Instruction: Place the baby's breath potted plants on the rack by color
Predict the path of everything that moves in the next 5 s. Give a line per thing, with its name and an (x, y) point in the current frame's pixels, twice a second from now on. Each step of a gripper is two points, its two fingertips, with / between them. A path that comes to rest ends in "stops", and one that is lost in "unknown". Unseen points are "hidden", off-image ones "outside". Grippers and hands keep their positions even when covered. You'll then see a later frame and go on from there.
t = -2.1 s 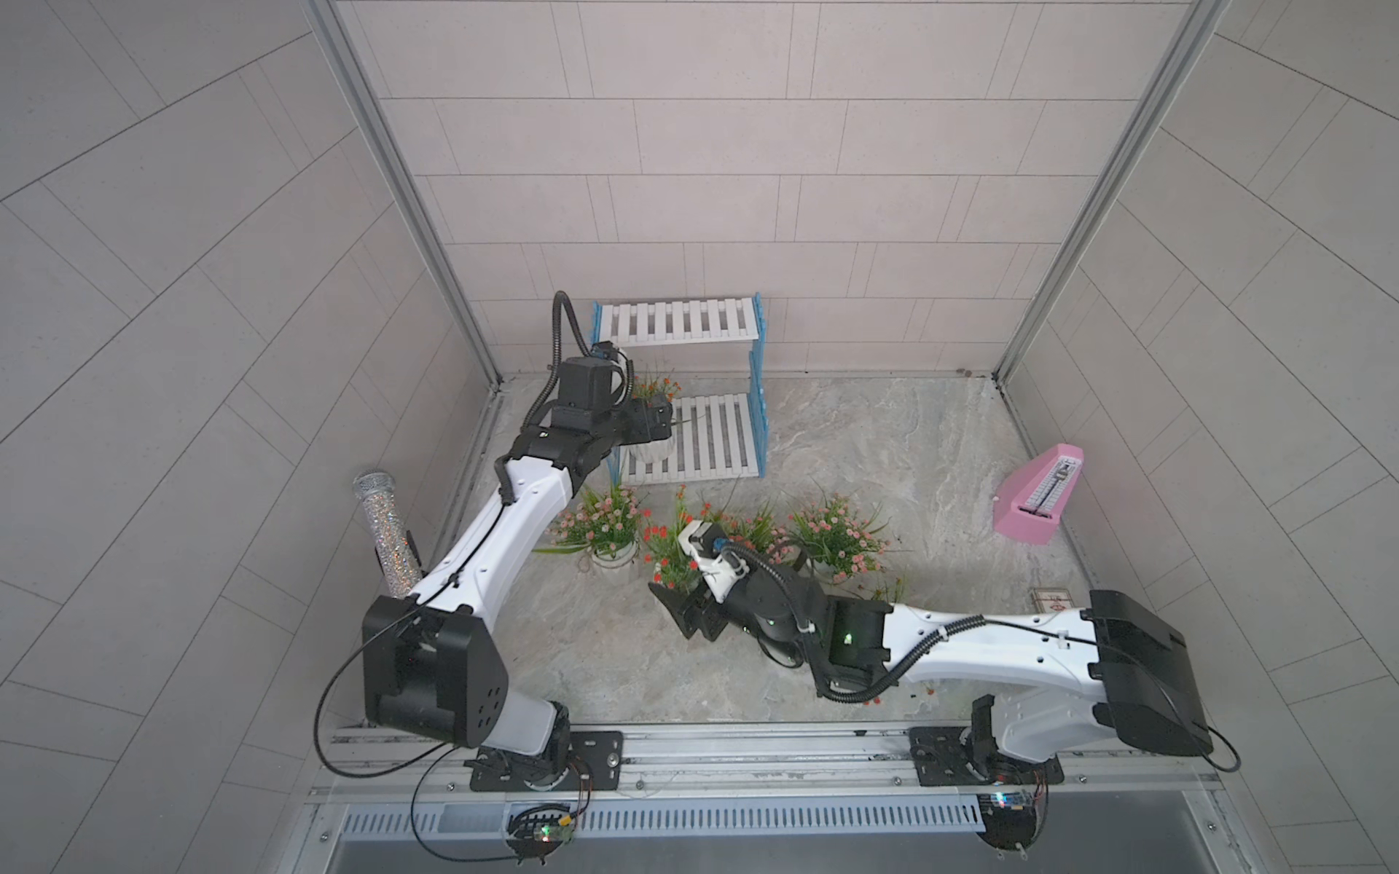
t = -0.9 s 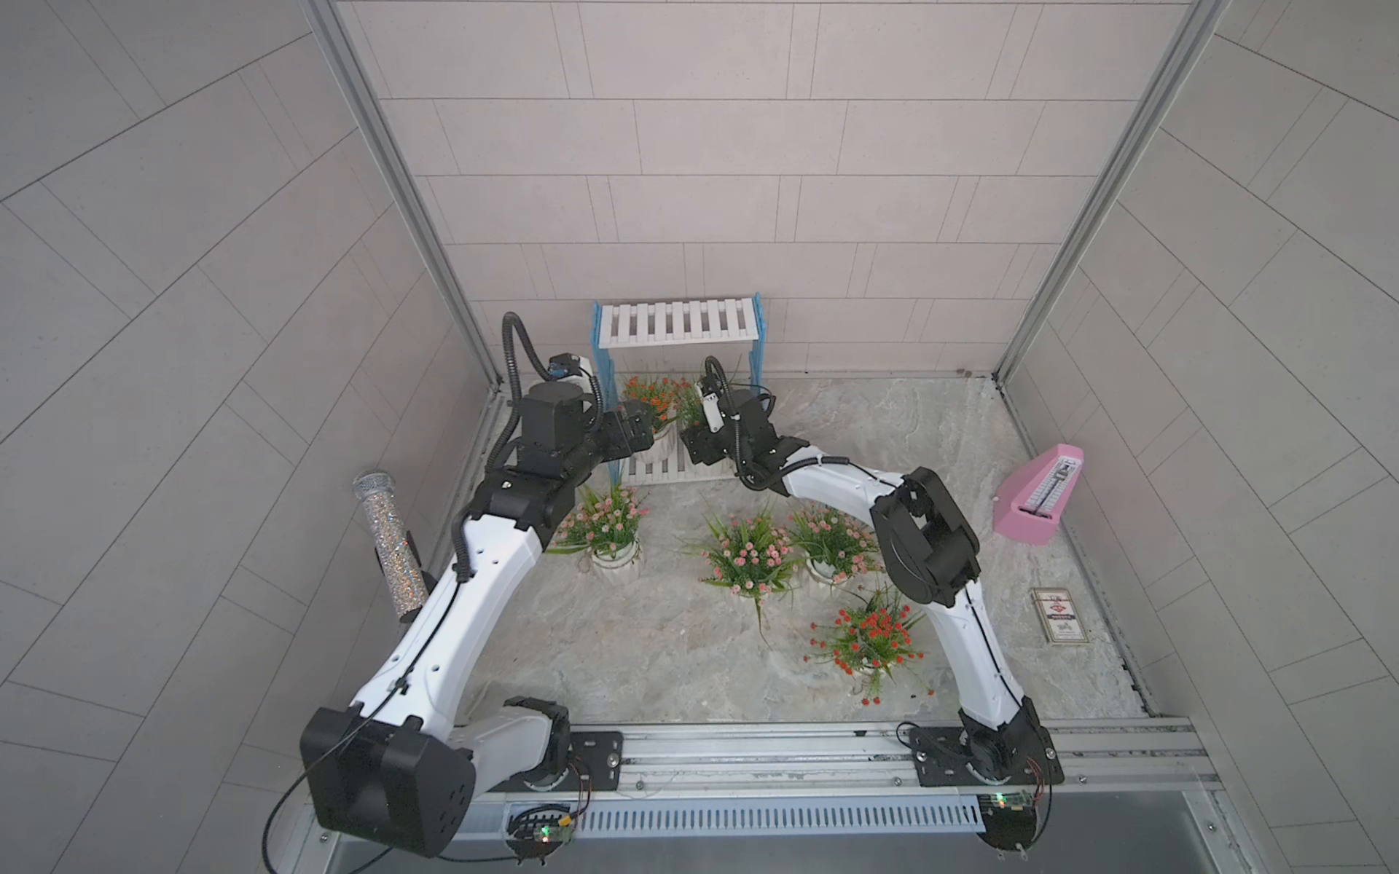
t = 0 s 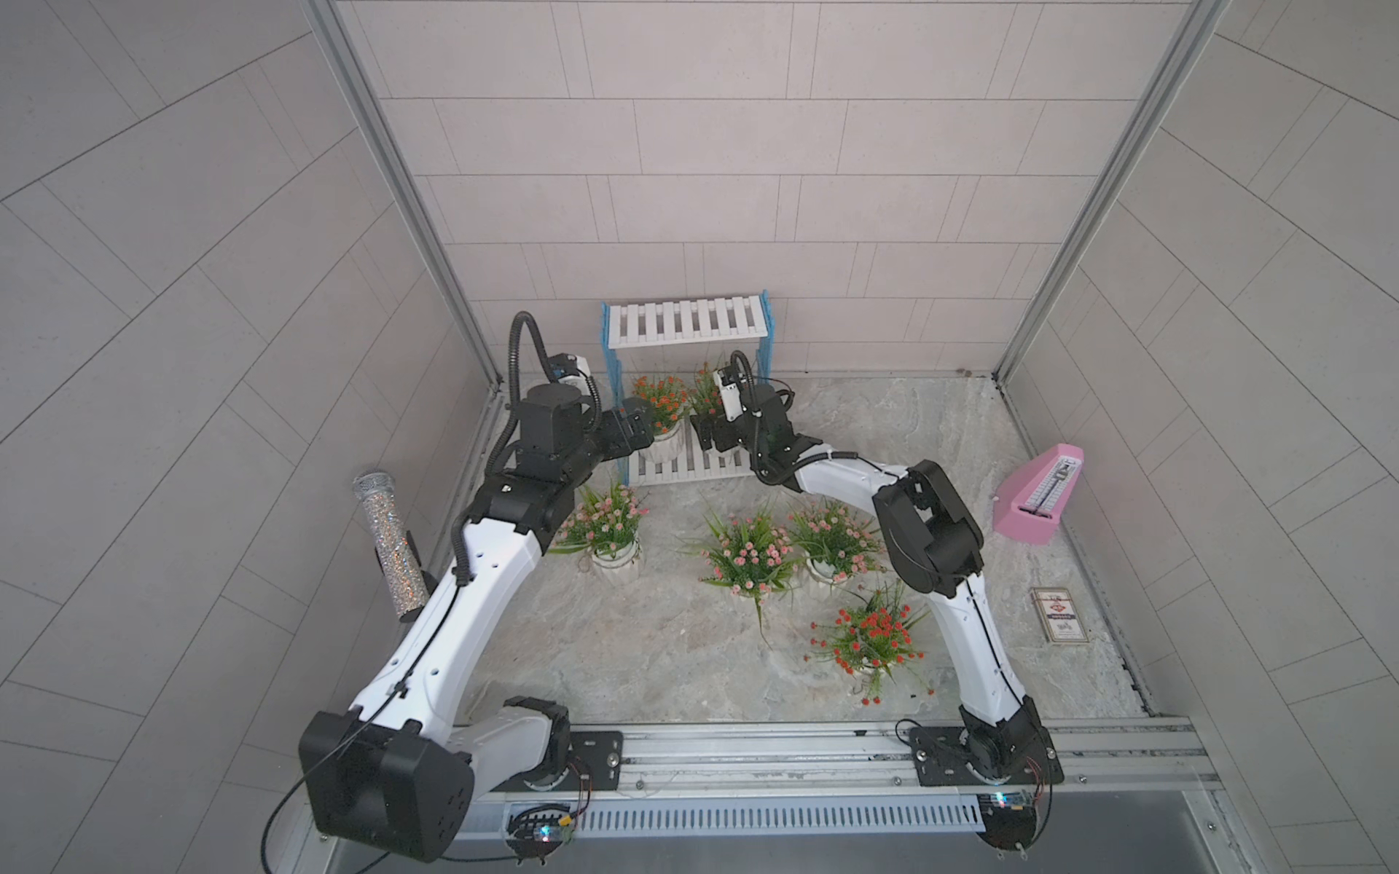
left gripper: (649, 411)/(651, 439) (651, 413)/(655, 443) (658, 413)/(660, 444) (659, 412)/(661, 442) (660, 411)/(662, 441) (659, 411)/(662, 441) (666, 415)/(669, 446) (731, 463)/(729, 501) (760, 560)/(775, 590) (795, 607)/(811, 642) (821, 626)/(834, 669)
right gripper: (693, 420)/(724, 413) (698, 426)/(727, 420) (702, 433)/(730, 424) (701, 435)/(730, 426) (700, 436)/(731, 428) (706, 429)/(734, 430) (727, 427)/(753, 432) (858, 433)/(880, 444) (899, 524)/(920, 523) (905, 575)/(927, 568) (900, 599)/(920, 590)

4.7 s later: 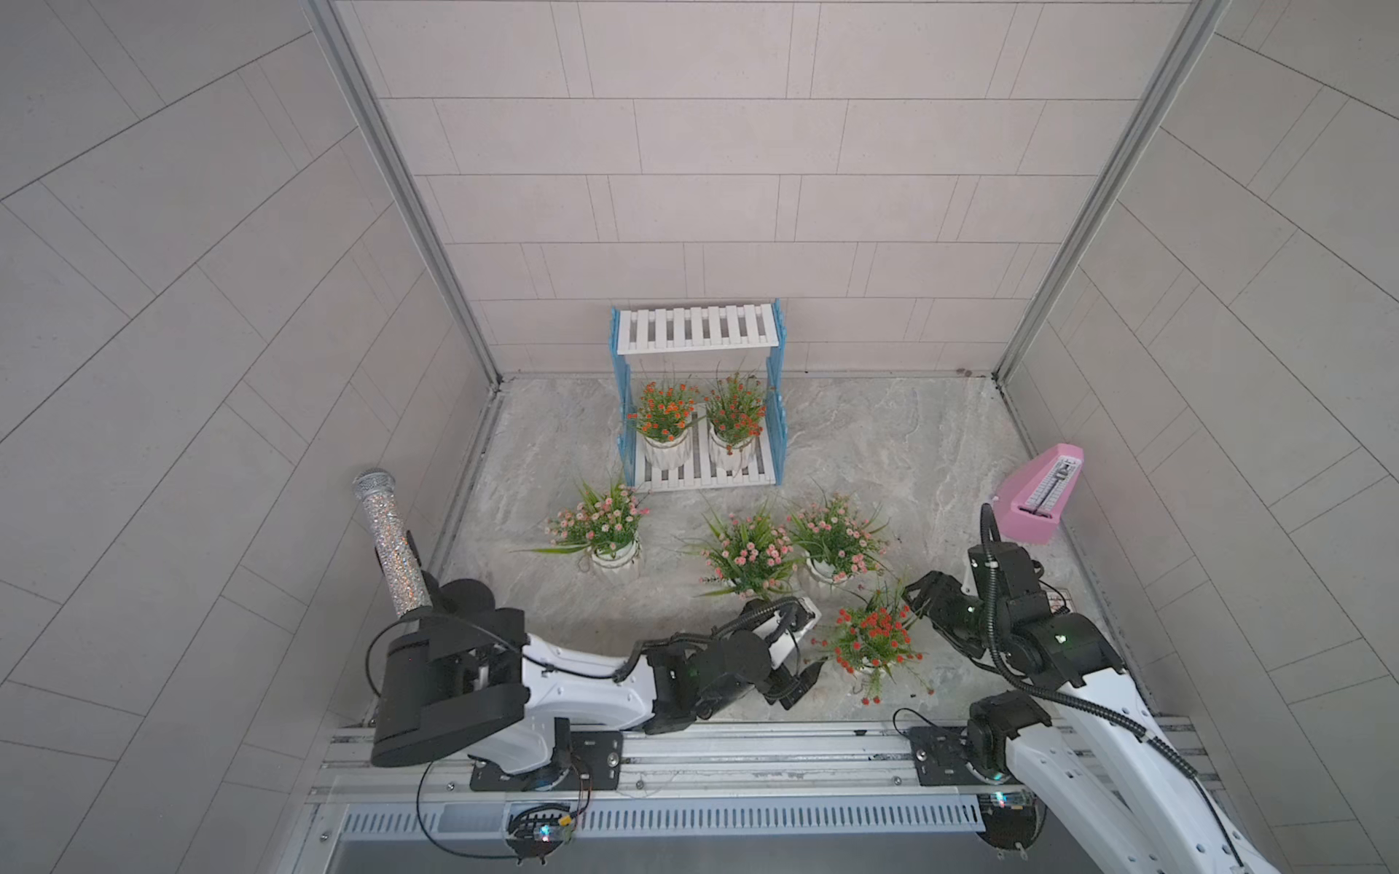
red potted plant: (872, 640) (872, 640) (857, 642) (838, 626) (839, 620) (846, 618) (851, 617) (856, 616) (860, 614) stops
left gripper: (813, 621)/(826, 660) (828, 631)/(842, 677) (831, 625)/(842, 666) (825, 615)/(837, 654) (829, 607)/(843, 646) (839, 603)/(855, 641) (843, 602)/(860, 639) (848, 601)/(865, 636) stops
right gripper: (903, 592)/(925, 583) (898, 605)/(916, 597) (872, 601)/(890, 590) (854, 581)/(870, 568) (852, 576)/(870, 562) (857, 580)/(875, 565) (862, 583)/(882, 567) (867, 585)/(889, 570) (872, 583)/(894, 567) (877, 579)/(898, 564) (890, 562)/(914, 553)

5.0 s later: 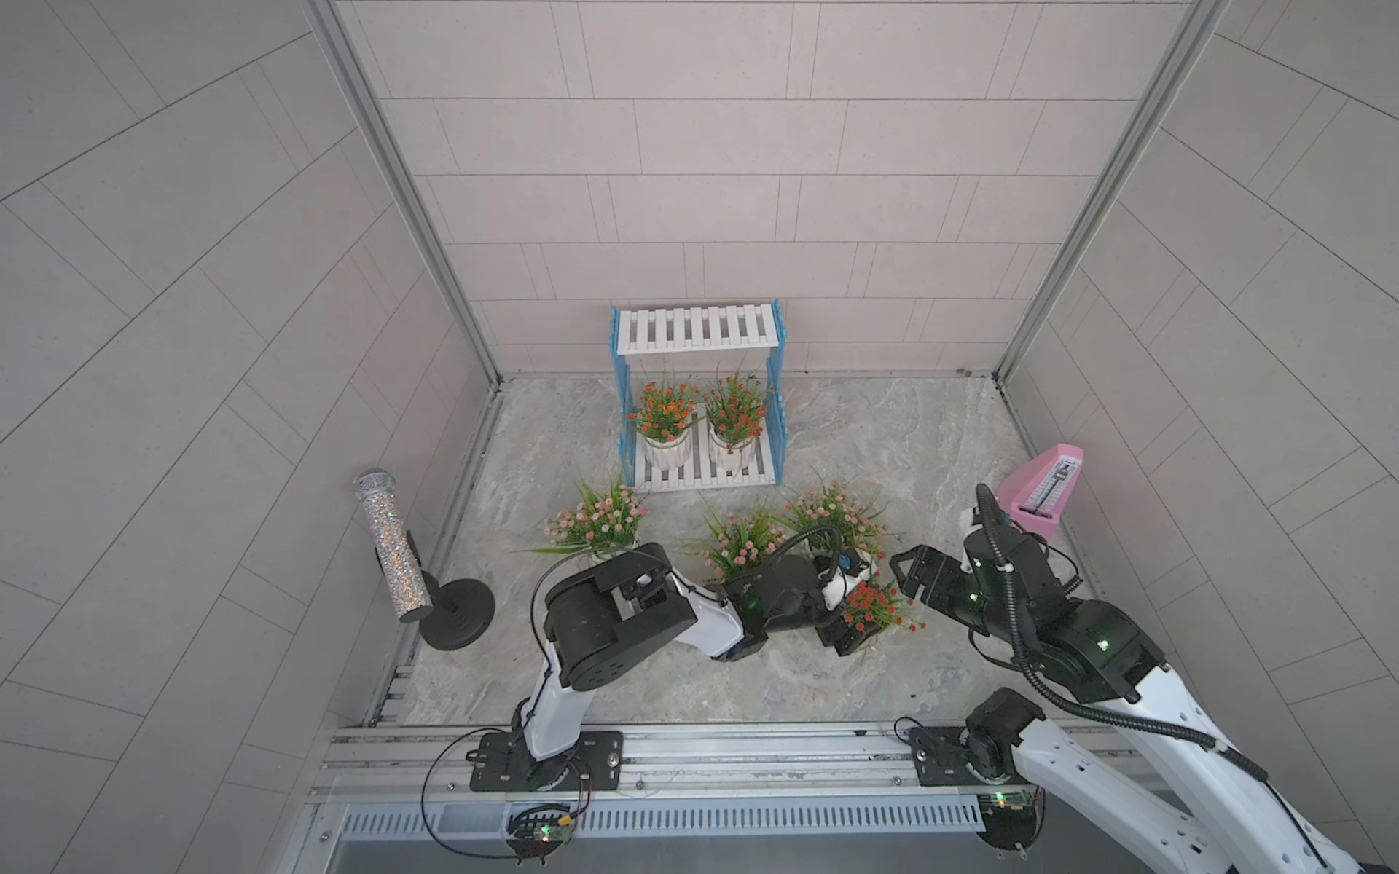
red potted plant: (863, 607) (857, 588) (835, 534) (780, 466) (713, 408) (708, 428) stops
left gripper: (853, 597)/(872, 631) (846, 581)/(863, 614) (826, 533)/(844, 564) (774, 464)/(791, 487) (710, 410)/(727, 430) (702, 439)/(721, 452) (707, 447)/(729, 458) (713, 444)/(737, 457) (716, 440)/(740, 452) stops
right gripper: (890, 562)/(914, 553) (925, 520)/(947, 524) (933, 513)/(954, 518) (927, 513)/(949, 518) (918, 514)/(940, 520) (916, 518)/(938, 522) (907, 522)/(930, 524) (898, 522)/(922, 524) (894, 521)/(918, 523) (889, 519)/(913, 521) (872, 509)/(895, 511)

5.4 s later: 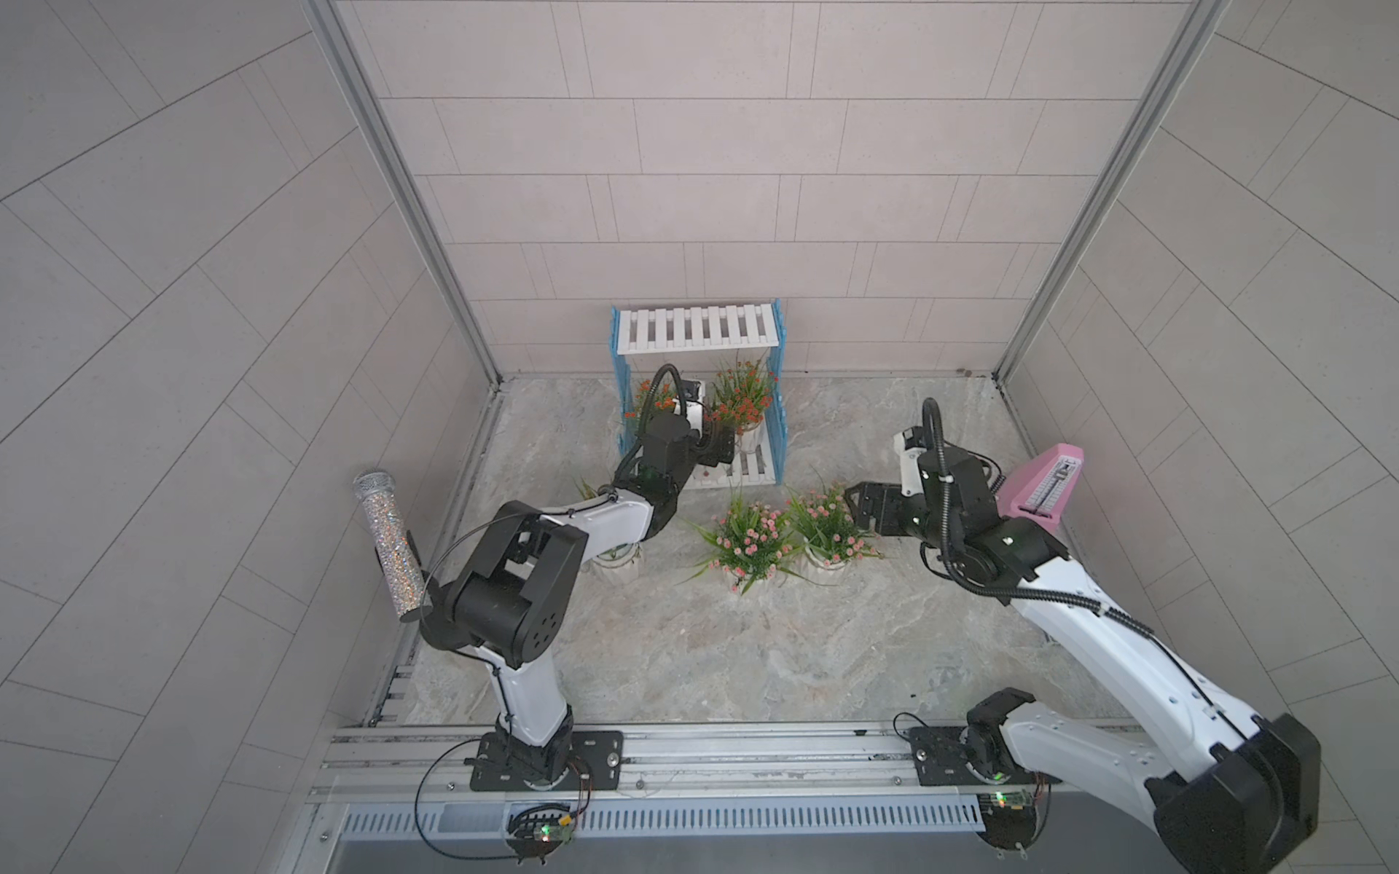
blue and white rack: (699, 395) (699, 395) (699, 395) (714, 401) (734, 409) stops
red potted plant: (660, 417) (670, 417) (674, 417) (685, 424) (697, 433) stops
red potted plant: (745, 402) (745, 402) (745, 402) (758, 405) (776, 409) stops
red potted plant: (719, 428) (719, 428) (717, 430) (729, 438) (745, 448) stops
left gripper: (710, 426)/(734, 441) (704, 414)/(716, 439) (699, 423)/(706, 451) (694, 435)/(698, 465) (689, 448)/(691, 479) (625, 389)/(640, 424) (579, 398)/(601, 433) (569, 417)/(593, 455) (565, 435)/(589, 470) stops
right gripper: (846, 489)/(868, 492) (780, 442)/(802, 440) (773, 434)/(789, 432) (789, 437)/(804, 433) (813, 444)/(826, 437) (785, 426)/(811, 433) (649, 599)/(680, 583) (612, 591)/(642, 574) (593, 567)/(622, 552) (580, 556)/(608, 543) (578, 555)/(608, 542)

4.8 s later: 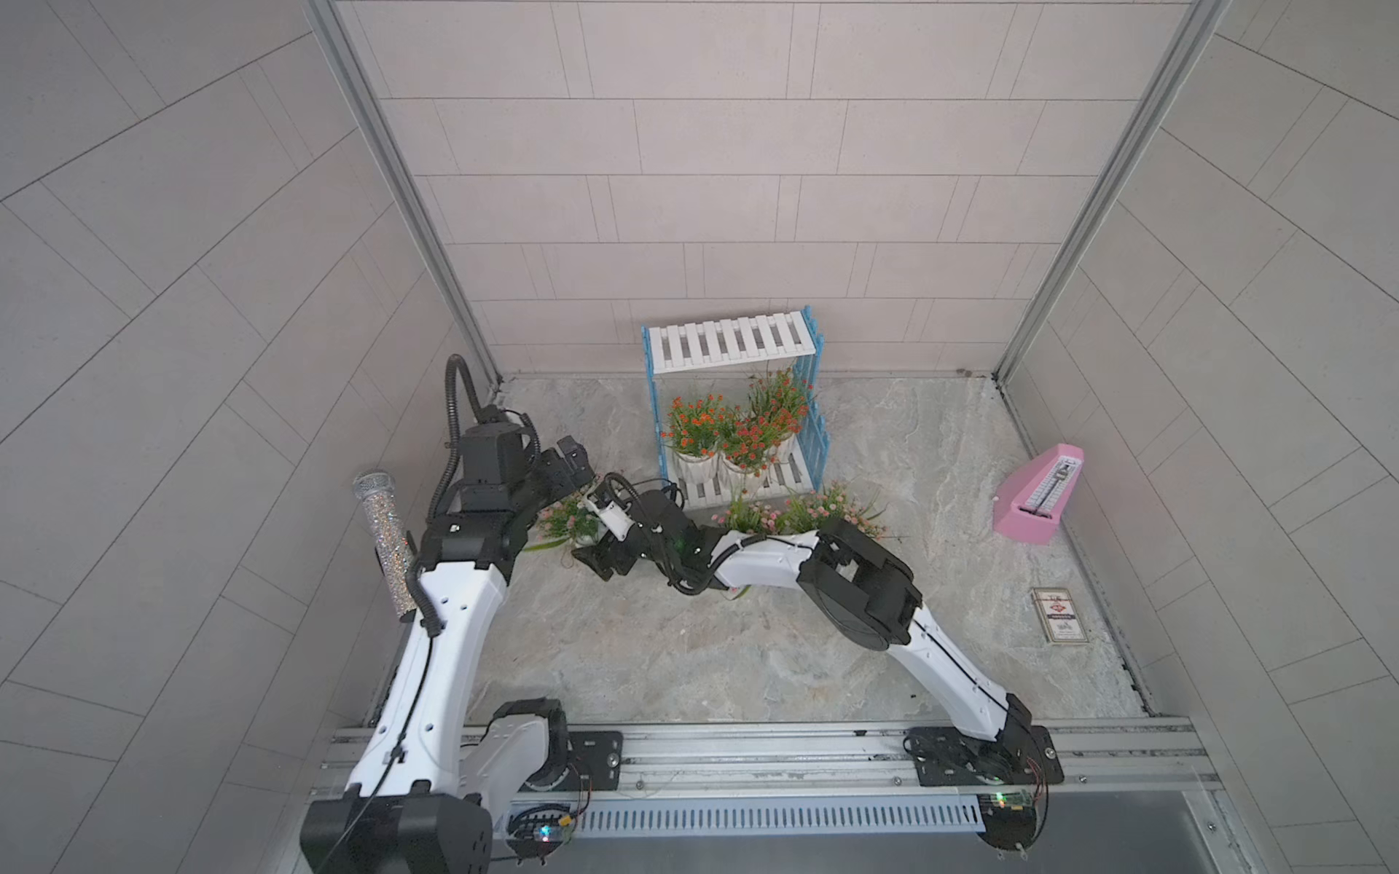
pink potted plant: (577, 520) (605, 527) (631, 506) (689, 421) (756, 306) (772, 273) (775, 270) (777, 270) stops
left gripper: (571, 437)/(592, 474) (571, 437)/(594, 474) (574, 437)/(597, 474) (575, 430)/(597, 467) (596, 428)/(614, 465) (631, 436)/(643, 477) (639, 439)/(650, 481) (638, 439)/(649, 481) (638, 439)/(649, 481) (638, 439)/(649, 481) (665, 463)/(671, 503)
right gripper: (573, 551)/(601, 538) (600, 566)/(629, 552) (621, 547)/(651, 538) (671, 459)/(704, 455) (728, 346)/(759, 349) (748, 313)/(779, 314) (756, 308)/(785, 308) (760, 307)/(789, 307) (762, 308)/(794, 308) (777, 320)/(810, 323) (842, 360)/(873, 369)

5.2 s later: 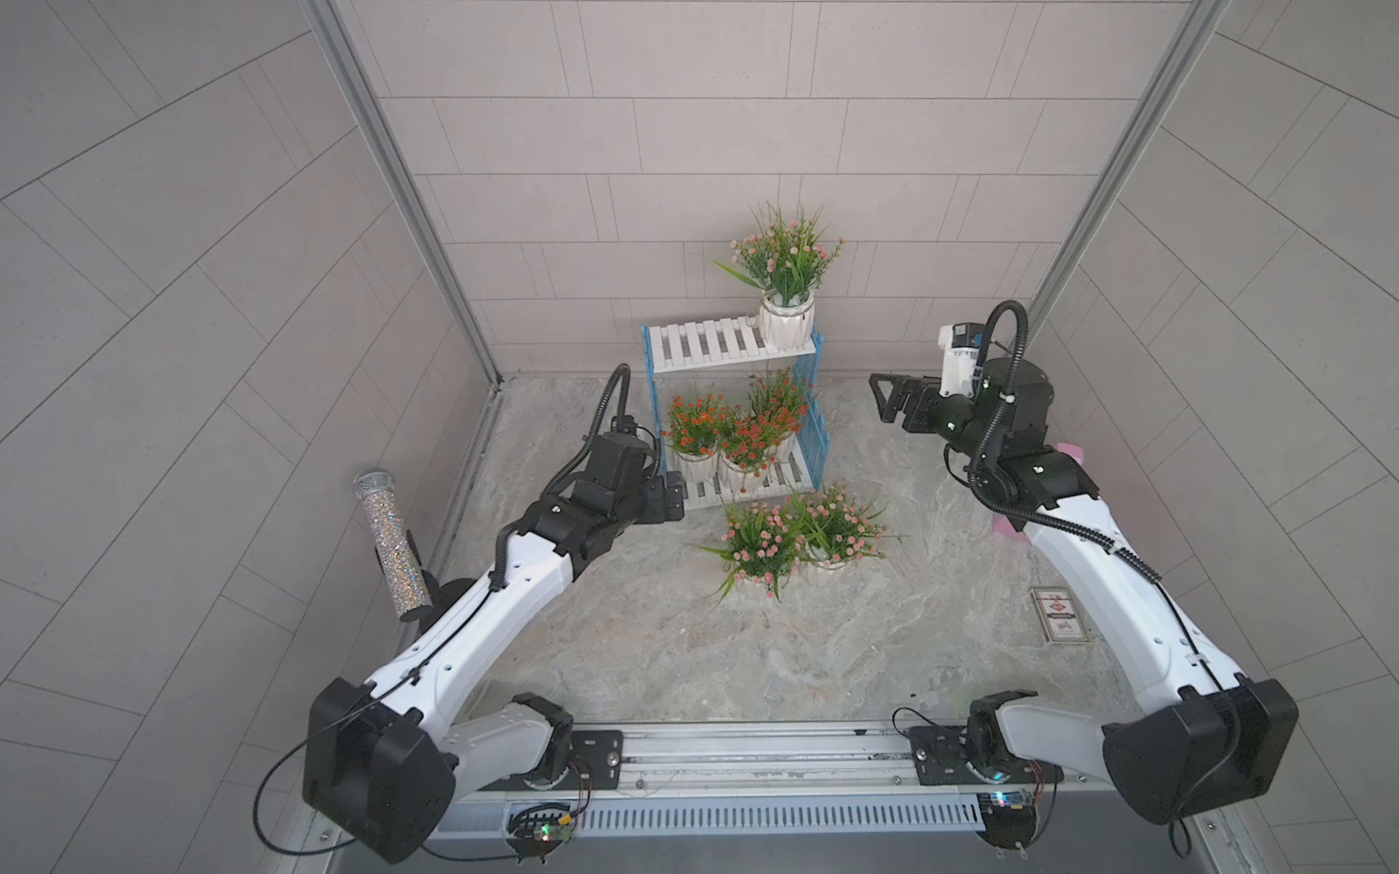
pink potted plant: (759, 546) (759, 546) (759, 546) (759, 546) (770, 542) (777, 540) (787, 534) (793, 530) (800, 525) (790, 528) (773, 534)
left gripper: (678, 474)/(682, 513) (684, 583)/(708, 592) (715, 580)/(747, 598) (738, 585)/(771, 606) (754, 570)/(787, 590) (762, 559)/(793, 577) (772, 552)/(800, 569) (777, 545)/(807, 563) (785, 539)/(814, 556) (776, 541)/(805, 558) (762, 545)/(790, 561)
right gripper: (870, 376)/(901, 387) (877, 404)/(907, 402) (871, 404)/(903, 404) (868, 408)/(901, 408) (868, 410)/(901, 410) (868, 413)/(902, 413) (870, 413)/(903, 415) (868, 415)/(903, 417) stops

